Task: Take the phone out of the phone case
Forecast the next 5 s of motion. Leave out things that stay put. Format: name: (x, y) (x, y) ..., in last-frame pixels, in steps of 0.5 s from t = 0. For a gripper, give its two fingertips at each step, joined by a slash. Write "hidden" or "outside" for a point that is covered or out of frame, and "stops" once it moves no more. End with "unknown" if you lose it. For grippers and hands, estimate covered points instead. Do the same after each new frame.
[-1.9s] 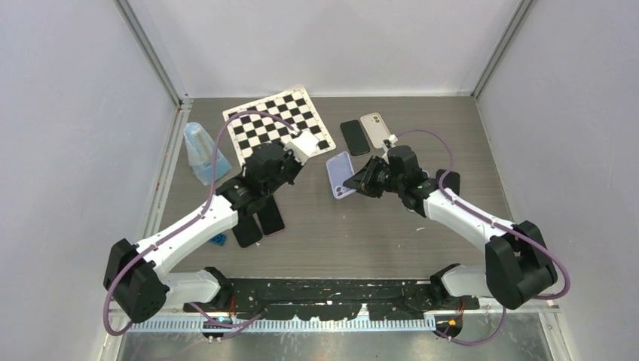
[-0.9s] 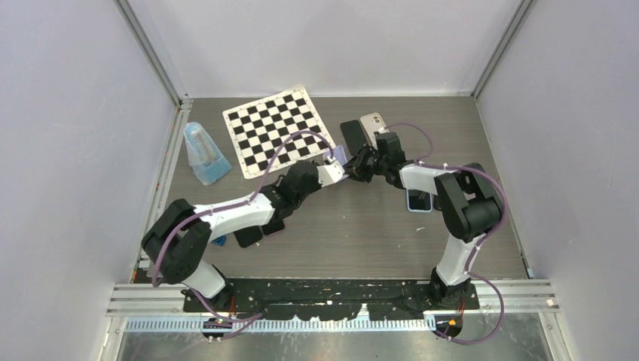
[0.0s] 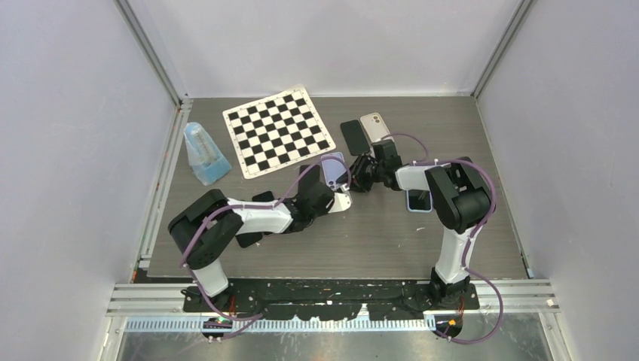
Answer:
phone in light blue case: (418, 190) (418, 190) (418, 190) (418, 190) (418, 190) (417, 190) (414, 190) (407, 188) (384, 196) (379, 199) (374, 195)
robot's left gripper: (308, 195)/(310, 202) (311, 190)/(318, 208) (286, 163)/(313, 178) (278, 160)/(308, 167) (284, 167)/(312, 173) stops
robot's right gripper: (338, 182)/(342, 186) (342, 183)/(351, 190) (352, 177)/(374, 187) (414, 170)/(438, 186) (413, 182)/(435, 198) (408, 184)/(430, 200) (400, 186)/(425, 197) (396, 187)/(417, 194) (367, 196)/(391, 202) (369, 200)/(396, 204) (368, 207)/(394, 207)

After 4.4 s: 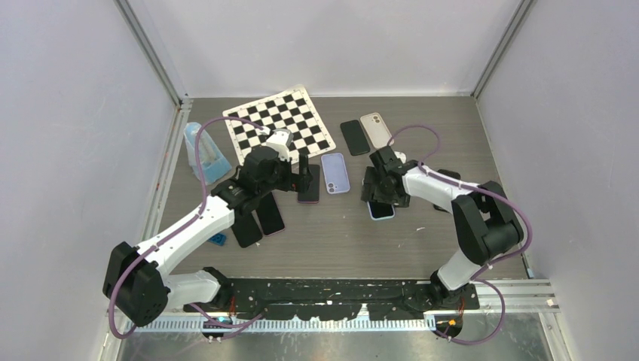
phone in light blue case: (379, 199) (374, 195) (370, 192) (365, 188) (348, 185) (336, 188) (326, 186) (318, 180) (311, 173) (314, 151) (317, 148)
robot's left gripper: (285, 170)/(312, 176) (285, 170)/(312, 176) (285, 170)/(312, 176) (293, 176)/(318, 178) (310, 193)/(331, 183) (307, 188)/(325, 173) (310, 177)/(323, 164) (318, 177)/(319, 176) (308, 168)/(310, 166) (316, 140)/(317, 139) (321, 138)/(321, 137)
robot's right gripper: (368, 200)/(395, 205) (368, 207)/(395, 206) (370, 207)/(392, 206) (358, 192)/(378, 197) (342, 183)/(358, 192) (335, 188)/(349, 197) (320, 189)/(335, 193) (317, 189)/(334, 190) (326, 176)/(345, 179) (323, 173)/(334, 176) (321, 173)/(327, 174)

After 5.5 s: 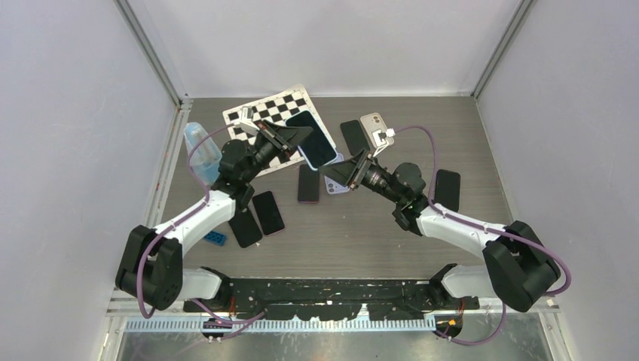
phone in light blue case: (312, 140) (315, 139) (317, 144) (317, 148) (311, 151) (311, 152) (312, 164) (315, 170) (316, 171) (315, 168) (315, 164)
robot's left gripper: (311, 129)/(311, 128) (314, 130)/(315, 128) (314, 138)/(314, 136) (319, 143)/(319, 140) (316, 147)/(316, 144) (316, 142)/(317, 142) (319, 157)/(320, 157) (325, 163)/(326, 163) (325, 162)/(326, 162) (323, 158)/(324, 158) (323, 155)/(325, 156)
robot's right gripper: (319, 168)/(323, 168) (318, 164)/(319, 165) (318, 167)/(319, 167) (318, 175)/(321, 173) (321, 183)/(328, 178) (327, 194)/(337, 186) (322, 198)/(328, 192) (319, 194)/(322, 189) (316, 197)/(318, 193) stops

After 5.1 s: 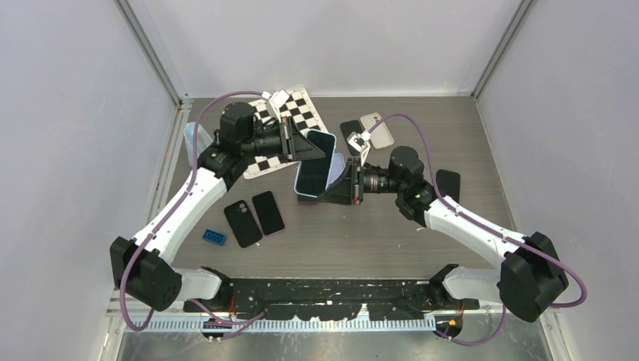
phone in light blue case: (316, 163) (320, 160) (318, 157) (312, 157) (304, 160) (304, 162) (303, 161) (301, 153) (307, 154) (297, 152) (296, 158)
robot's left gripper: (324, 154)/(326, 154) (331, 150)/(332, 149) (329, 146)/(330, 144) (316, 149)/(317, 147) (313, 149)/(314, 150) (313, 151)/(314, 151) (313, 150)/(314, 150) (308, 144)/(309, 142) (314, 143)/(315, 141) (304, 140)/(305, 139) (304, 146)/(305, 146)
robot's right gripper: (318, 198)/(319, 197) (323, 195)/(324, 192) (327, 186)/(327, 185) (324, 201)/(329, 193) (314, 193)/(317, 190) (312, 195)/(314, 191) (308, 194)/(309, 193) (311, 184)/(313, 183) (321, 180)/(321, 180) (312, 197)/(317, 190) (303, 193)/(305, 189)

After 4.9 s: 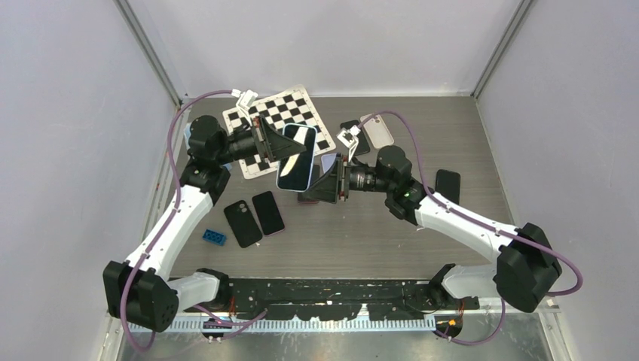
robot's right gripper: (304, 194)/(306, 190) (301, 192)/(301, 190) (306, 187)/(307, 185) (308, 186)/(309, 183) (309, 188)/(310, 185) (314, 186)/(315, 183) (303, 195)/(309, 186) (296, 187)/(300, 182) (294, 183)/(295, 181) (294, 183)/(295, 180) (300, 186)/(301, 184)

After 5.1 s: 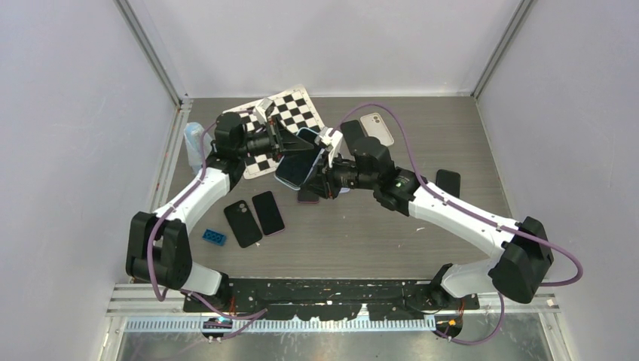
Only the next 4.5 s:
phone in light blue case: (299, 159) (296, 158) (288, 161) (286, 160) (286, 159) (286, 158) (289, 154) (294, 142) (310, 129) (329, 118)
robot's left gripper: (314, 149)/(315, 147) (307, 148)/(307, 145) (293, 150)/(293, 147) (291, 151)/(290, 147) (290, 150)/(289, 146) (291, 150)/(290, 146) (295, 144)/(295, 141) (301, 127)/(301, 126) (305, 136)/(307, 130) (302, 148)/(305, 149)
robot's right gripper: (302, 187)/(303, 185) (307, 189)/(316, 178) (307, 184)/(310, 180) (295, 180)/(297, 179) (295, 174)/(297, 174) (299, 168)/(302, 170) (295, 166)/(299, 169) (296, 158)/(296, 159) (309, 153)/(309, 153) (328, 136)/(328, 136)

